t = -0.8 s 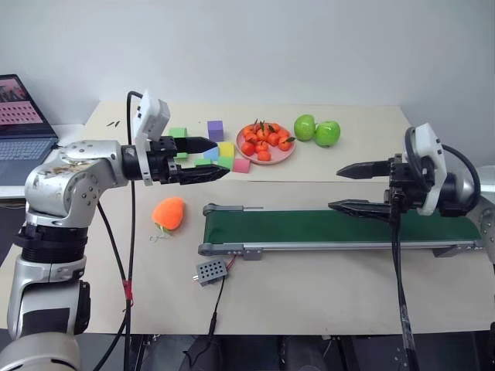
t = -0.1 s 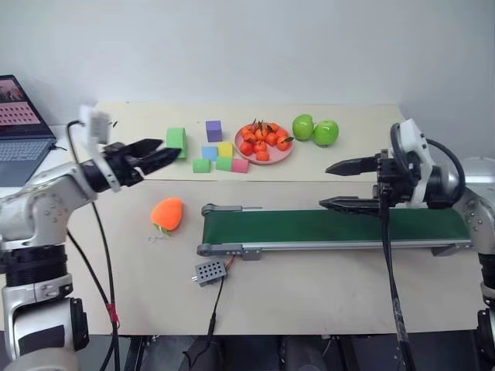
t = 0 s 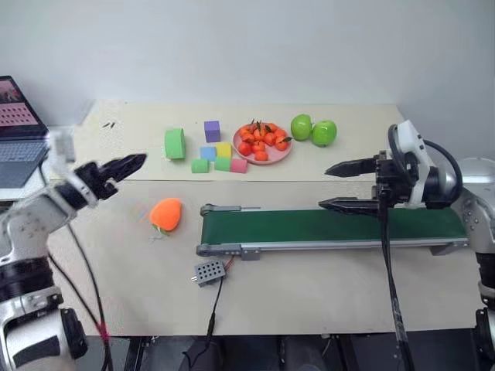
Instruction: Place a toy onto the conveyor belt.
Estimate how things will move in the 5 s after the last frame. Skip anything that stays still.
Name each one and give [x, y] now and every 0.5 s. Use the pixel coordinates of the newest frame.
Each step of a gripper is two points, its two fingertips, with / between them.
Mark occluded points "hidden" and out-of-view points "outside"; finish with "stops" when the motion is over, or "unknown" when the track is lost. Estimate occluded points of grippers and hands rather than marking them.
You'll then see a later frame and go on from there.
orange carrot plush toy: [168, 214] [168, 214] [170, 213] [170, 214] [177, 210] [202, 201] [216, 200] [226, 209] [231, 214] [232, 214] [250, 215]
left gripper: [144, 157]/[147, 155] [135, 210]/[137, 193] [152, 224]/[155, 205] [162, 224]/[167, 210] [173, 215]/[178, 208] [196, 201]/[199, 201] [212, 198]/[212, 202] [223, 207]/[221, 212] [226, 196]/[227, 209] [224, 171]/[229, 197] [221, 154]/[230, 189]
right gripper: [324, 172]/[318, 203] [320, 173]/[316, 205] [326, 177]/[321, 209] [330, 178]/[325, 210] [330, 178]/[324, 210] [327, 178]/[321, 210] [327, 179]/[320, 210] [330, 179]/[322, 210] [332, 178]/[323, 210] stops

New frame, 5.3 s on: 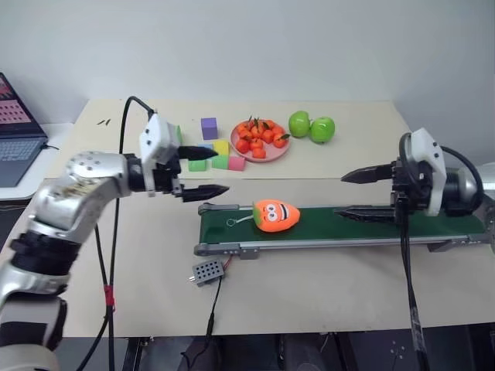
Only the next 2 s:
orange carrot plush toy: [275, 216] [323, 213] [364, 213] [409, 213] [436, 213]
left gripper: [219, 153]/[230, 188] [208, 162]/[219, 190] [217, 163]/[228, 192] stops
right gripper: [340, 179]/[333, 211] [351, 176]/[343, 209] [350, 177]/[340, 209] [348, 175]/[339, 207] [347, 174]/[338, 206]

